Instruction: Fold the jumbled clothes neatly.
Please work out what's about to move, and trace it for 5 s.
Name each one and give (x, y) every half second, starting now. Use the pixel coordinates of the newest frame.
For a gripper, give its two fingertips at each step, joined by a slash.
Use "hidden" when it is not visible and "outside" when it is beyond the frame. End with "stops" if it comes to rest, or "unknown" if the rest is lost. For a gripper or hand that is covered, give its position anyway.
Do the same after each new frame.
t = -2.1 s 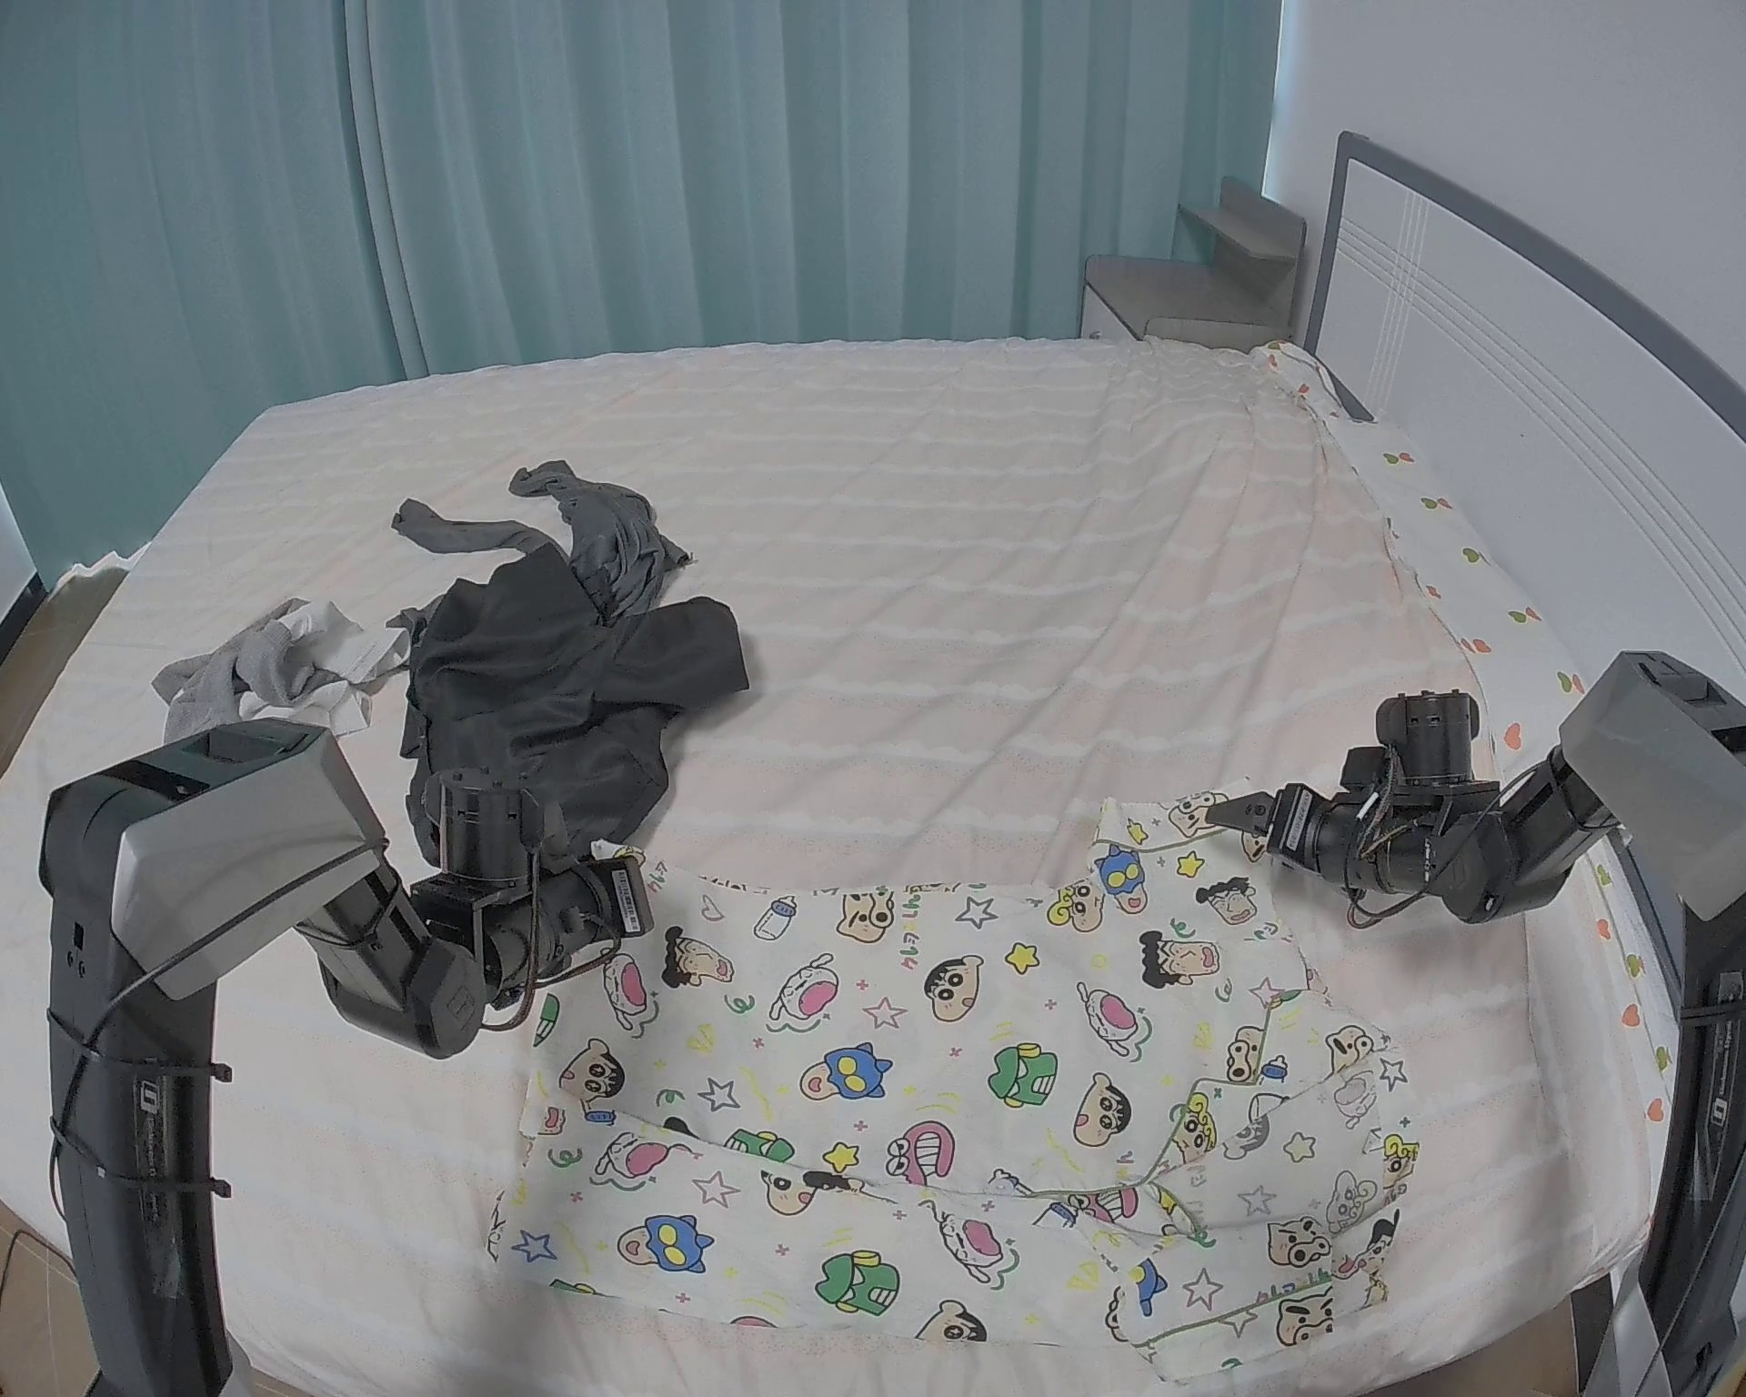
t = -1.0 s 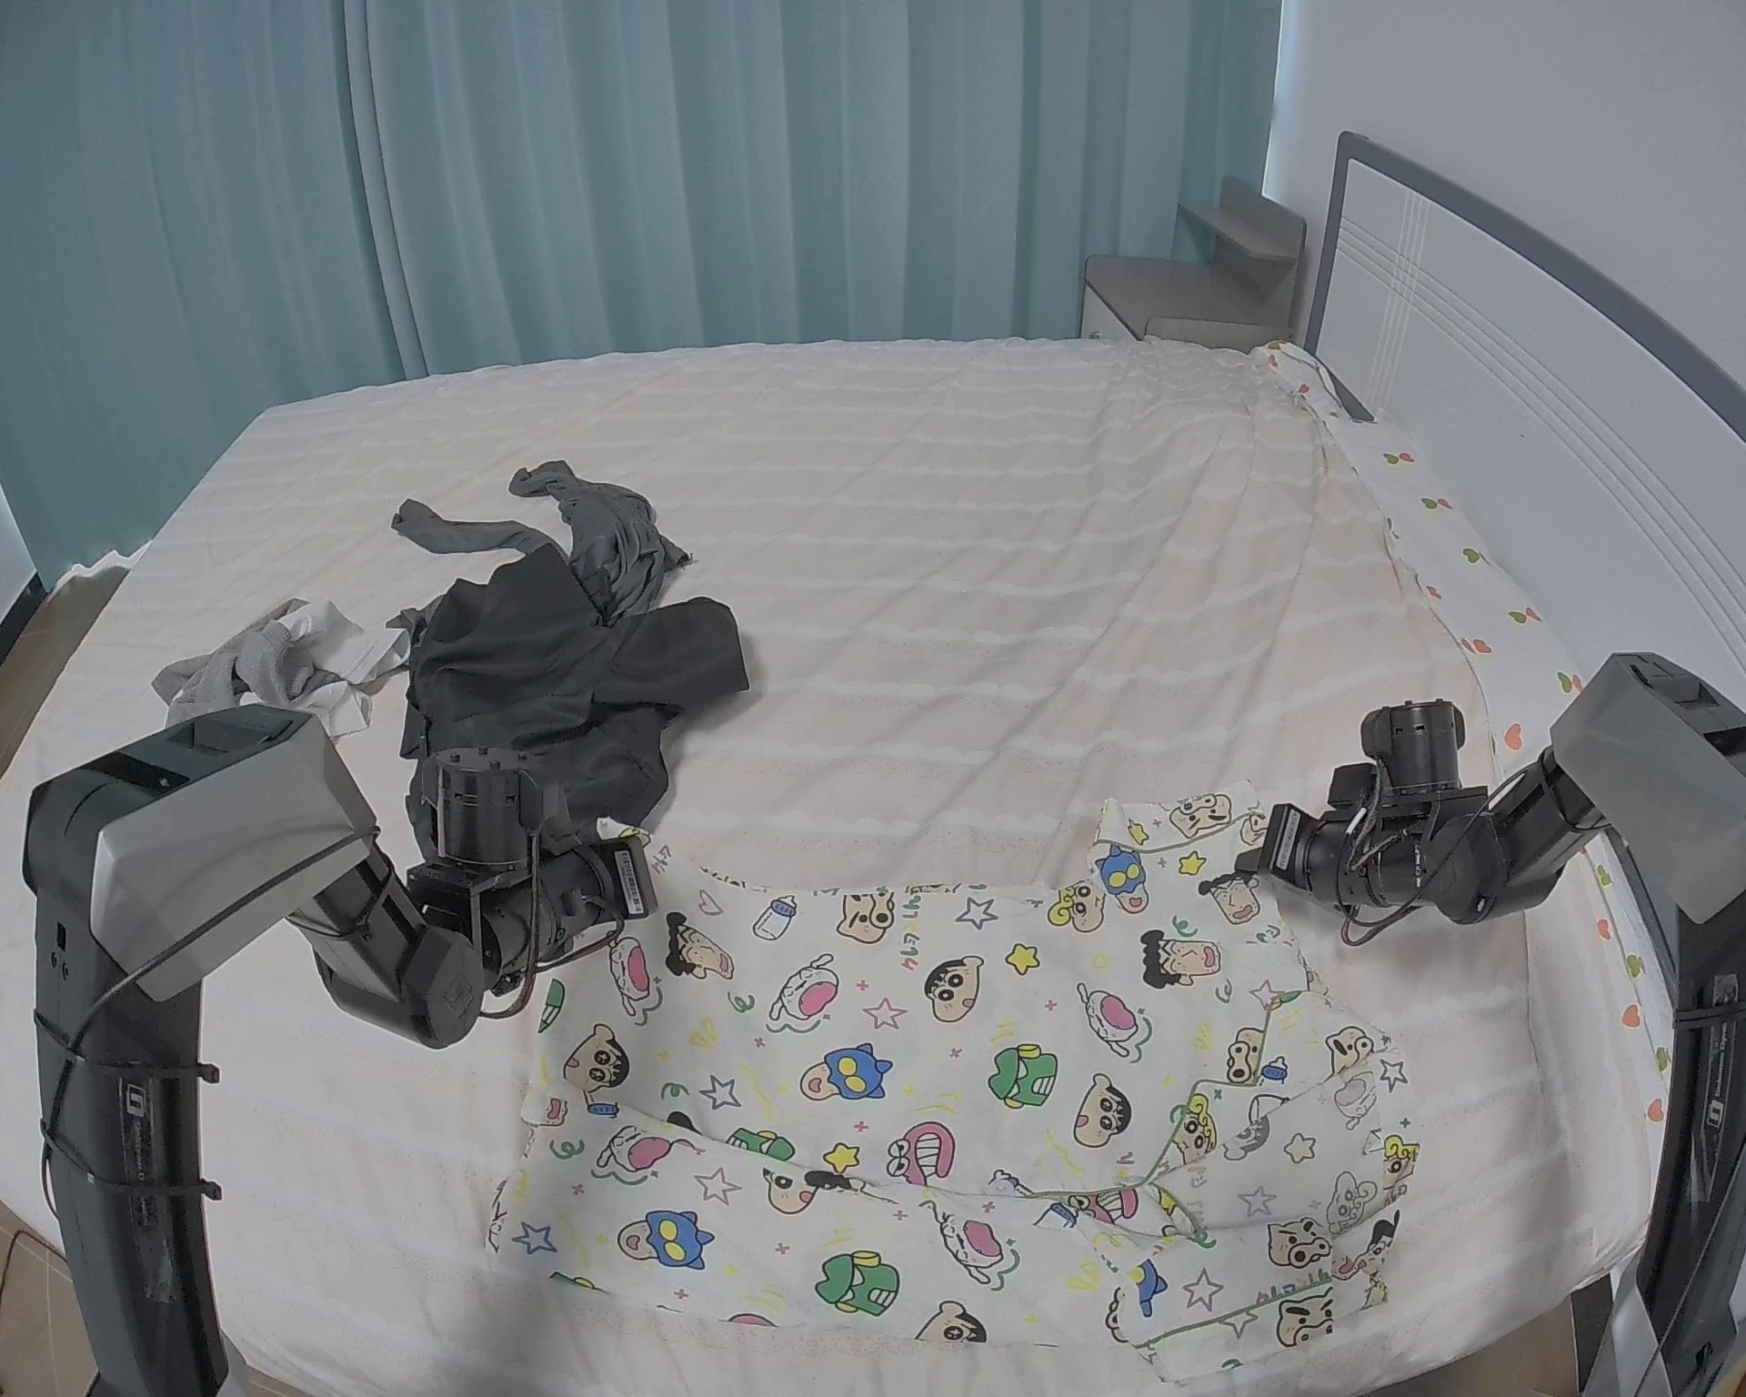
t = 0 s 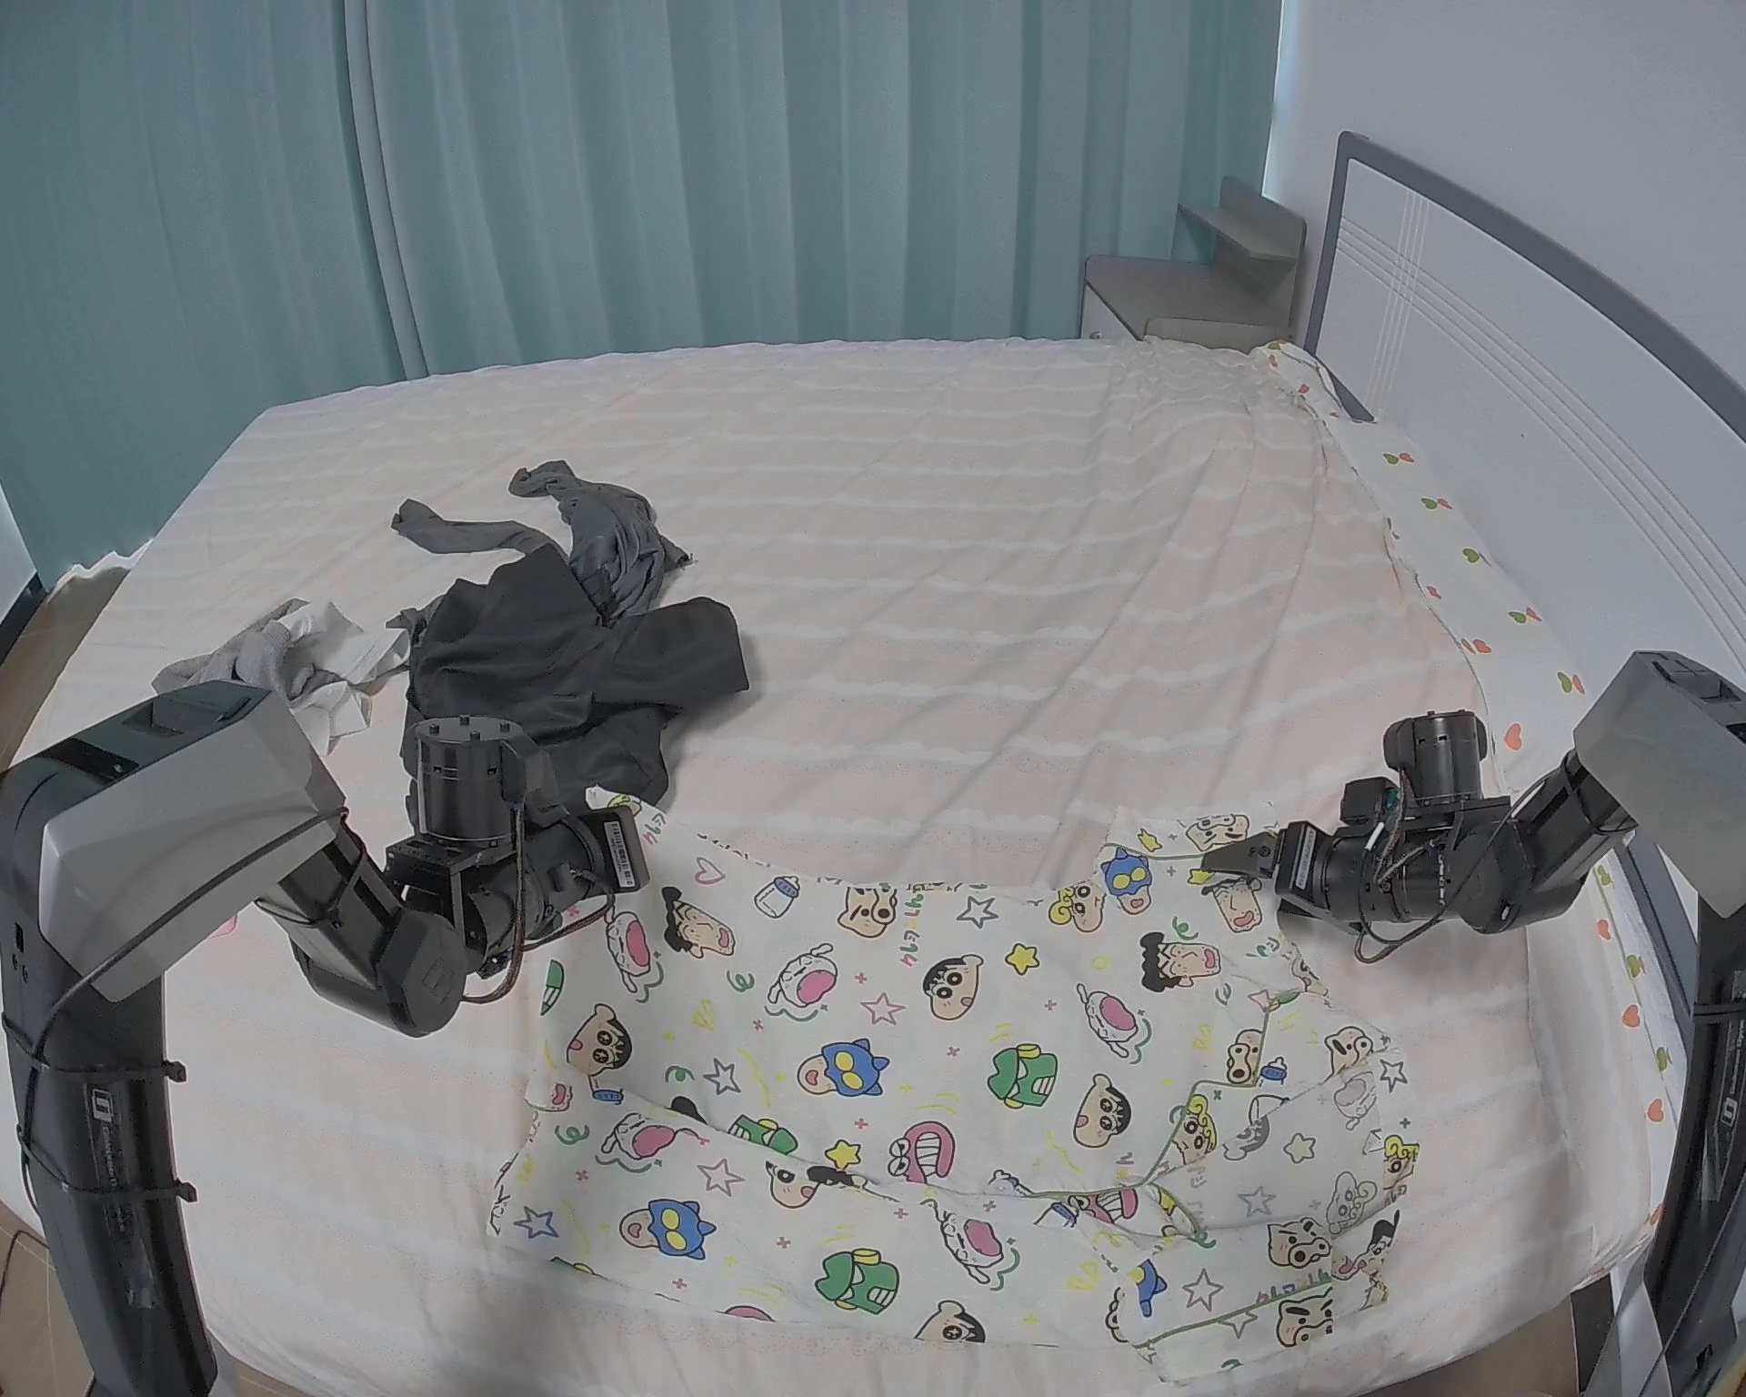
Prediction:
white cartoon-print shirt: (958, 1094) (958, 1096) (958, 1099) (955, 1114) (950, 1138) (949, 1165) (952, 1186) stops
robot's left gripper: (613, 815)/(617, 814) (615, 818)/(619, 818) (607, 822)/(612, 821) (586, 833)/(591, 833) (574, 877)/(579, 877) (569, 929)/(573, 929) (585, 1003)/(589, 1003) (586, 1065)/(591, 1065) (584, 1084)/(588, 1084) (537, 1080)/(637, 1089) (492, 1022)/(598, 999)
robot's right gripper: (1202, 852)/(1277, 890) (1196, 863)/(1218, 873) (1229, 859)/(1232, 860) (1256, 883)/(1259, 884) (1273, 970)/(1275, 971) (1279, 1076)/(1282, 1075) (1280, 1150)/(1282, 1149) (1282, 1199)/(1284, 1198) (1284, 1198)/(1286, 1197) (1260, 1224)/(1315, 1192) (1334, 1145)/(1394, 1125)

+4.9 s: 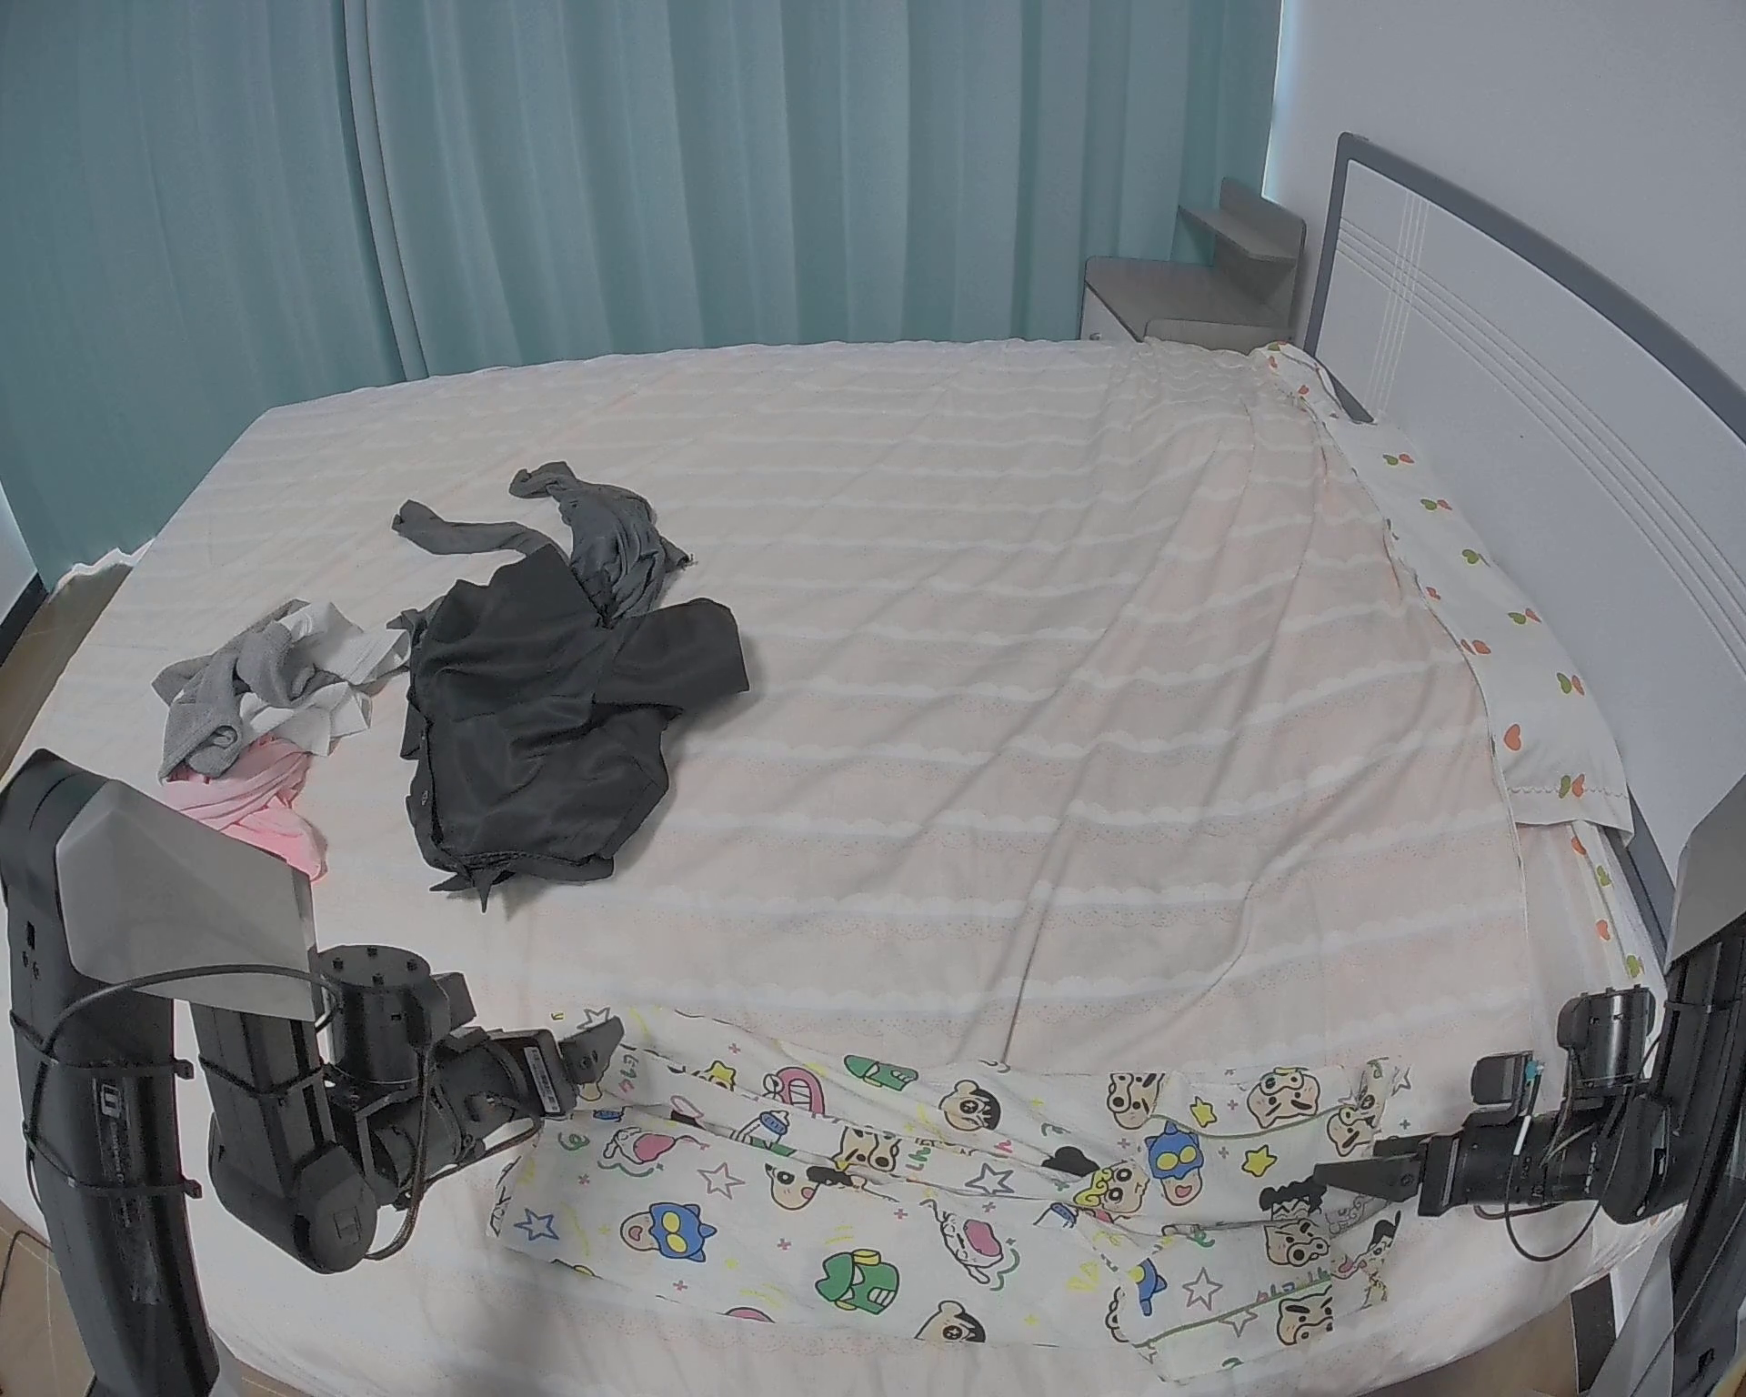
white cartoon-print shirt: (952, 1198) (952, 1198) (956, 1158) (961, 1118) (963, 1094) stops
robot's left gripper: (500, 1033)/(610, 1022) (494, 990)/(588, 943) (515, 1014)/(614, 971) (523, 1038)/(625, 999) (525, 1044)/(627, 1005) (525, 1044)/(627, 1005) (525, 1044)/(627, 1006) (526, 1048)/(628, 1010) (530, 1051)/(632, 1014) (537, 1059)/(641, 1023) (551, 1043)/(656, 1009)
robot's right gripper: (1316, 1165)/(1377, 1142) (1360, 1062)/(1419, 1044) (1259, 1026)/(1340, 1009) (1236, 945)/(1322, 939) (1242, 989)/(1330, 974) (1285, 998)/(1290, 997) (1312, 974)/(1316, 973) (1281, 967)/(1366, 951) (1237, 974)/(1321, 965) (1245, 1022)/(1323, 1032) (1300, 1001)/(1371, 1032)

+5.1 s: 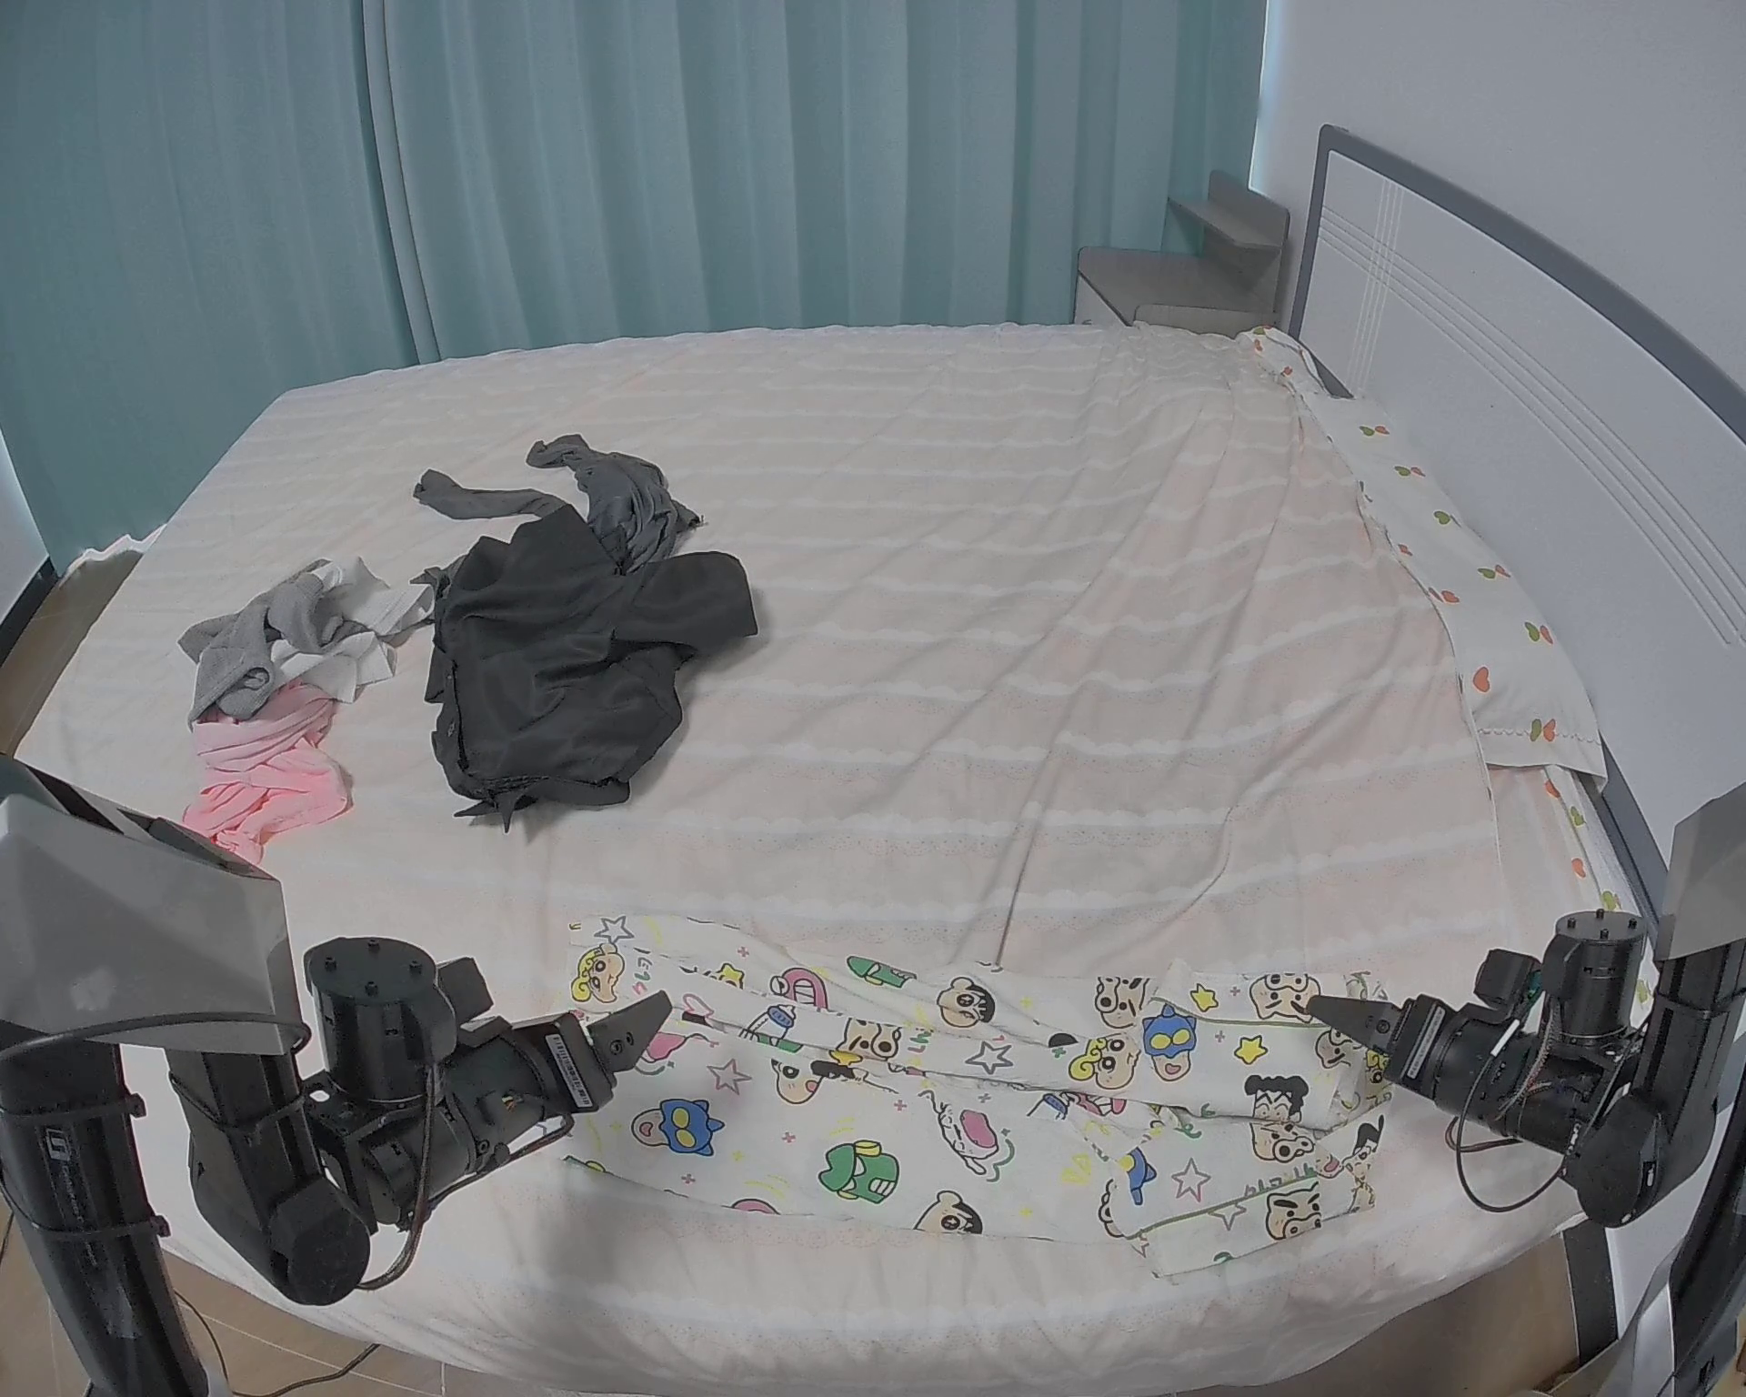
robot's left gripper: (545, 1021)/(655, 997) (505, 1014)/(621, 1017) (497, 922)/(609, 934) (494, 944)/(604, 958) (453, 953)/(560, 970) (450, 925)/(557, 937) (516, 943)/(621, 977) (551, 972)/(655, 1009) (551, 992)/(654, 1030) (588, 1016)/(643, 1033) (603, 1015)/(610, 1017)
robot's right gripper: (1313, 992)/(1380, 1029) (1334, 982)/(1399, 1022) (1343, 965)/(1406, 1004) stops

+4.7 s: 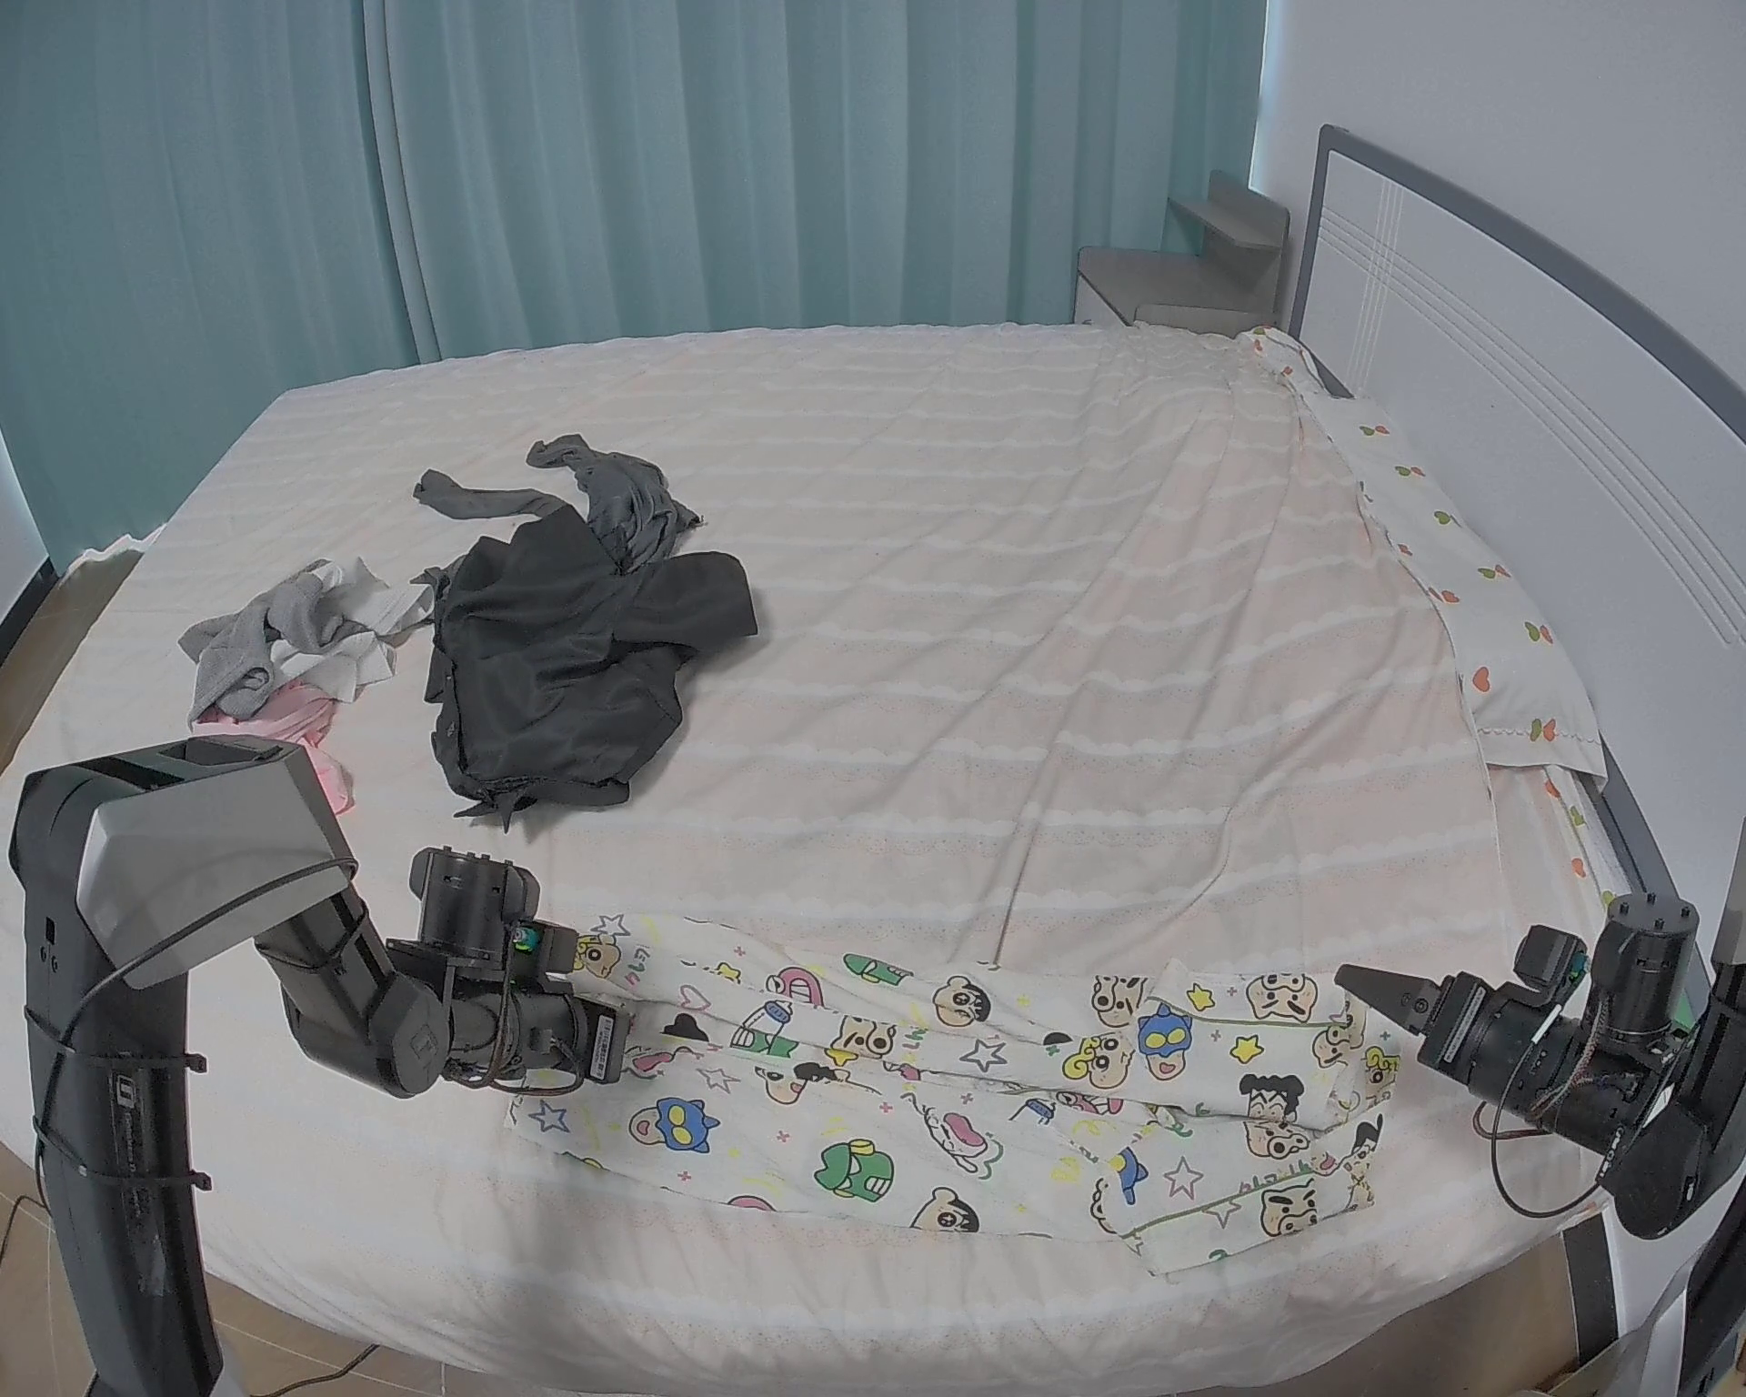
white cartoon-print shirt: (958, 1091) (932, 1089) (906, 1086) (847, 1079) (789, 1072) (751, 1065) (794, 1053) (906, 1075) stops
robot's left gripper: (613, 1015)/(620, 1017) (588, 1017)/(595, 1019) (524, 1001)/(531, 1002) (446, 976)/(452, 977) (358, 947)/(364, 947) (342, 921)/(348, 921) (546, 877)/(556, 878) (936, 890)/(949, 892) (1032, 931)/(1049, 932) (963, 881)/(1146, 888) (739, 924)/(907, 902)
robot's right gripper: (1345, 961)/(1408, 1000) (1345, 961)/(1408, 1000) (1343, 964)/(1406, 1003) (1343, 964)/(1406, 1003) (1345, 962)/(1408, 1002) (1348, 962)/(1410, 1003) (1349, 965)/(1411, 1007) (1348, 966)/(1411, 1006) (1347, 966)/(1410, 1007) (1342, 971)/(1405, 1012) (1287, 991)/(1354, 1021)

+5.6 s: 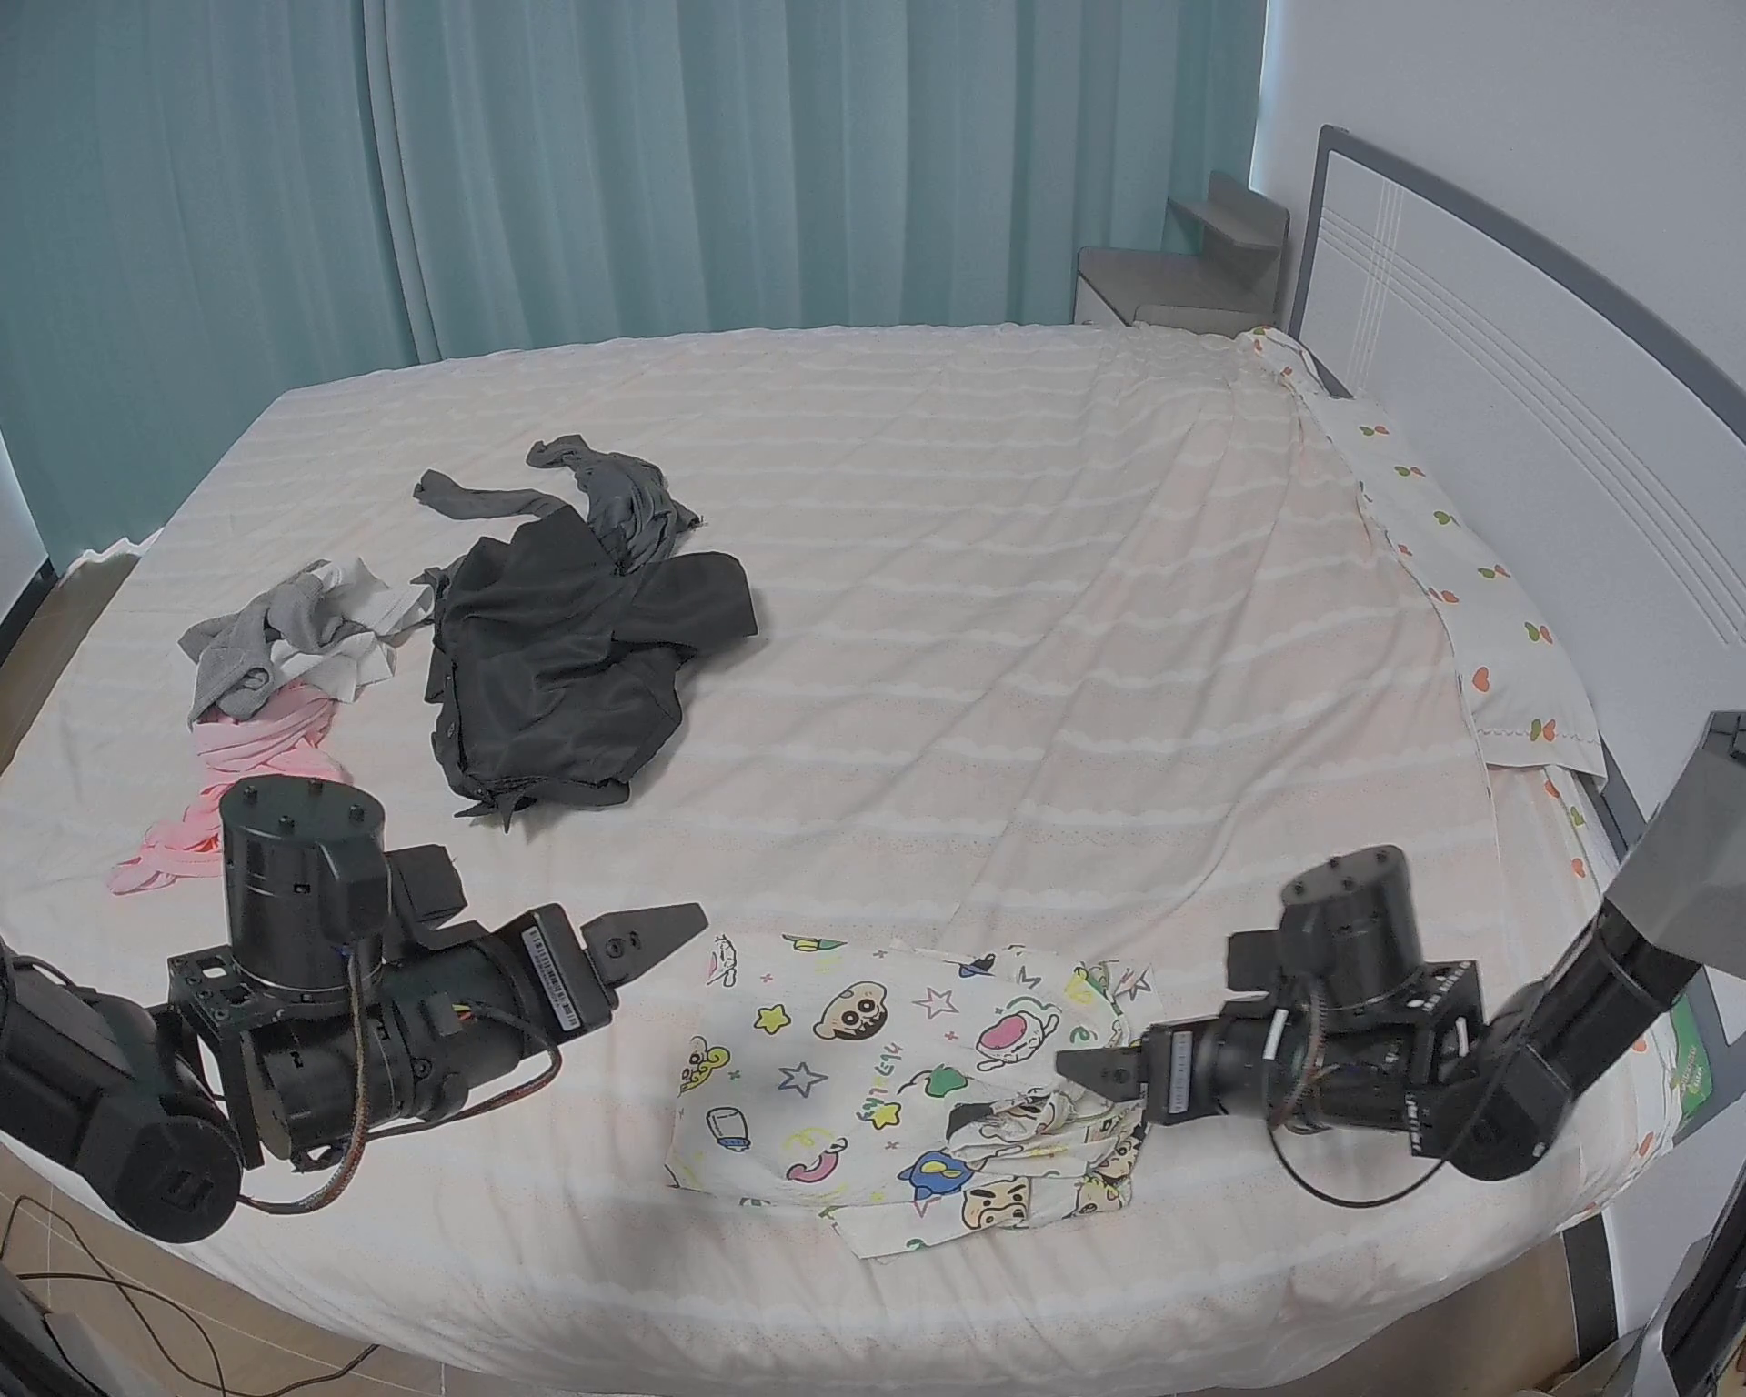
robot's left gripper: (570, 975)/(689, 914) (528, 984)/(629, 915) (531, 999)/(632, 932) (532, 1002)/(634, 936) (532, 1003)/(634, 937) (532, 1003)/(634, 937) (531, 1003)/(633, 936) (532, 1003)/(634, 937) (537, 1011)/(639, 946) stops
robot's right gripper: (1064, 1045)/(1184, 1029) (885, 1096)/(1024, 1035) (977, 1082)/(1108, 1023) (1059, 1069)/(1191, 1019) (1097, 1138)/(1228, 1087) (1113, 1122)/(1245, 1084) (1123, 1085)/(1251, 1070) (1023, 955)/(1139, 945) (979, 954)/(1088, 925) (980, 956)/(1061, 930) (1030, 962)/(1035, 961)

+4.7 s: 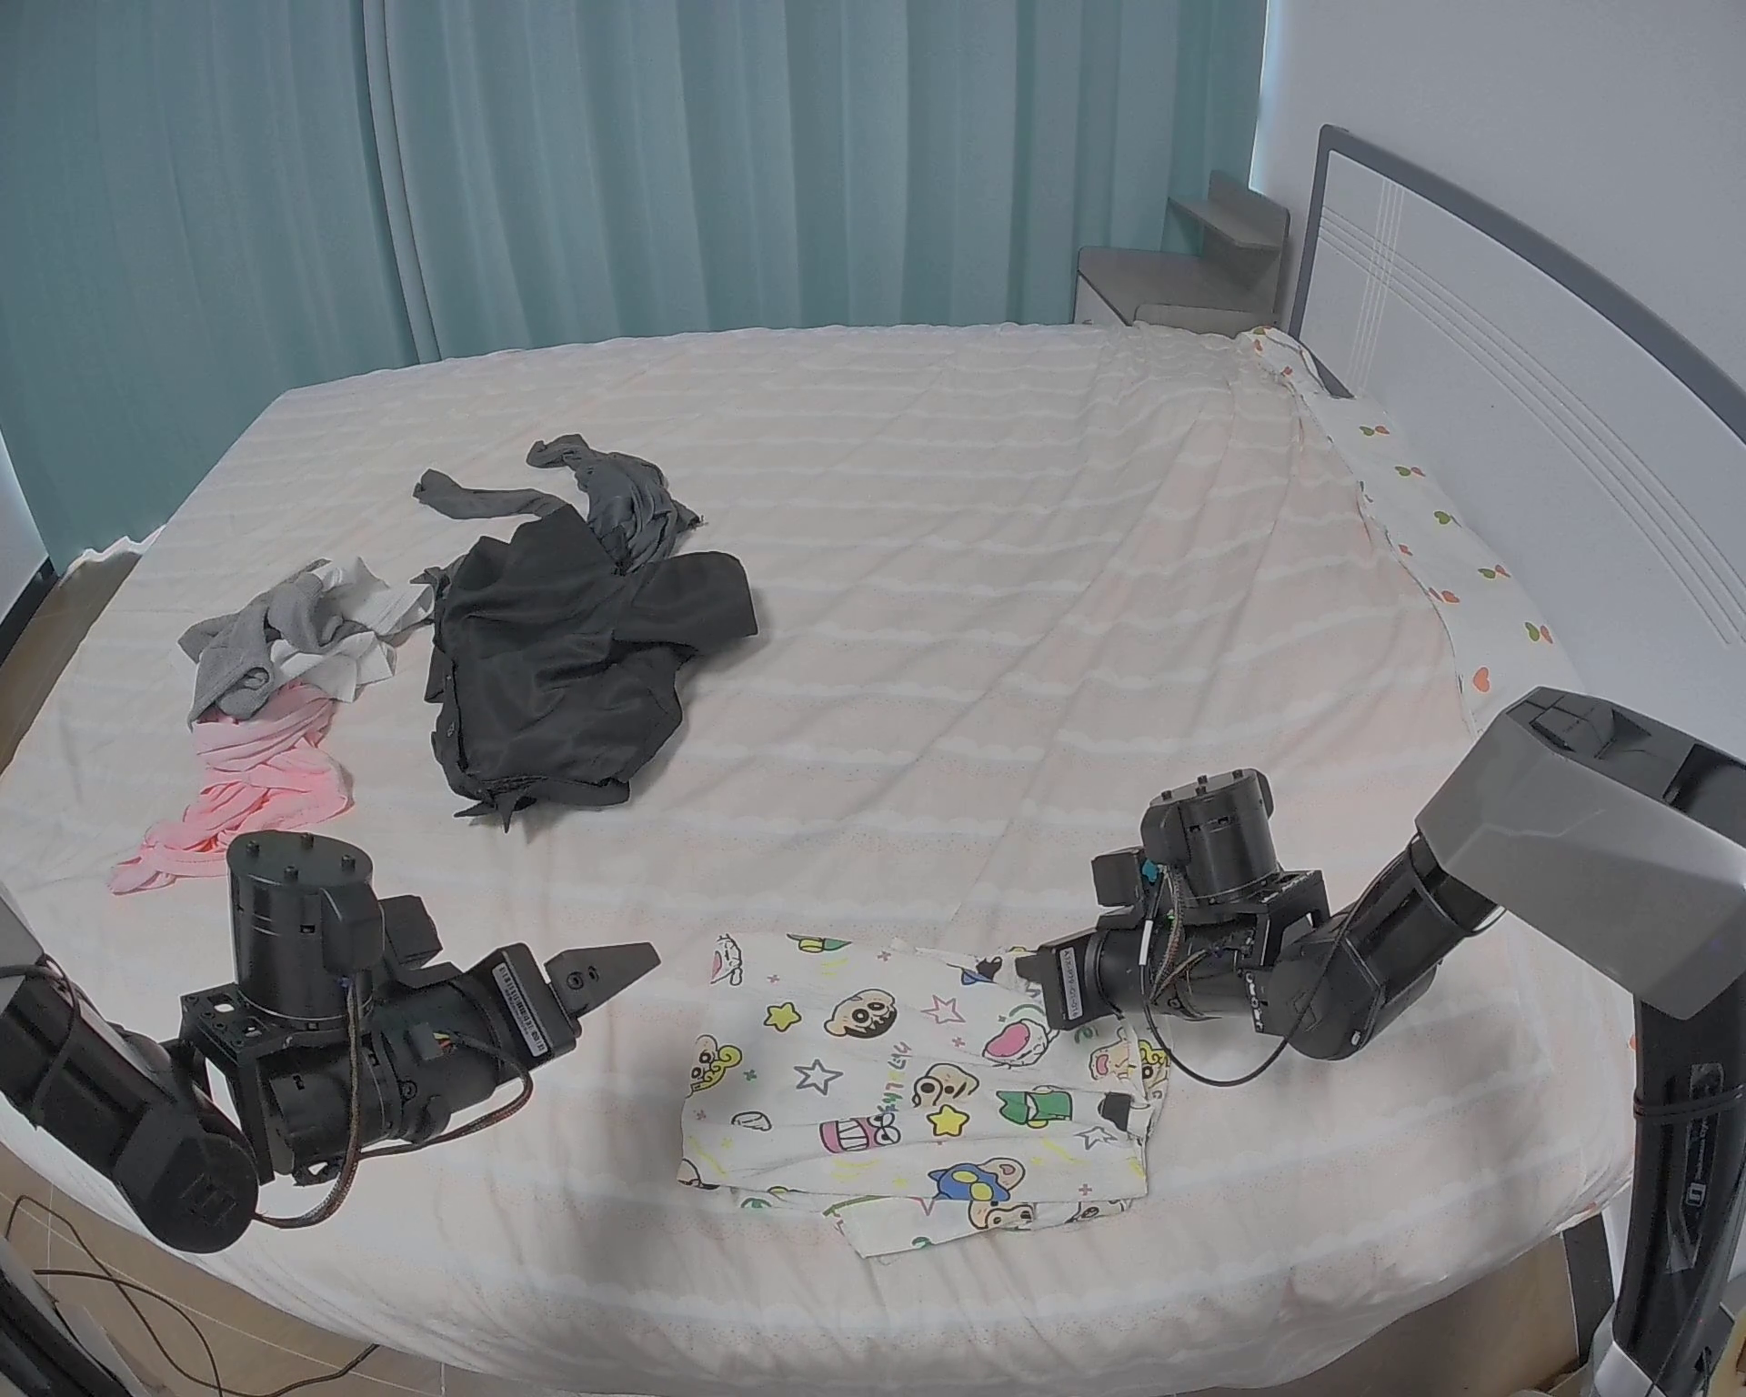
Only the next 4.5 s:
robot's left gripper: (539, 1018)/(643, 954) (540, 1019)/(643, 955) (540, 1021)/(643, 957) (540, 1021)/(643, 958) (540, 1022)/(644, 958) (541, 1022)/(645, 958) (542, 1022)/(646, 959) (543, 1025)/(647, 962) (549, 1038)/(654, 977) (615, 1048)/(725, 993)
robot's right gripper: (1017, 950)/(1027, 947) (1056, 962)/(1061, 961) (1108, 933)/(1112, 932) (1154, 908)/(1158, 908) (1156, 900)/(1162, 901) (1135, 868)/(1229, 909) (999, 992)/(1109, 1010) (943, 1123)/(1053, 1123) (981, 1214)/(1093, 1196) (1085, 1116)/(1190, 1109)

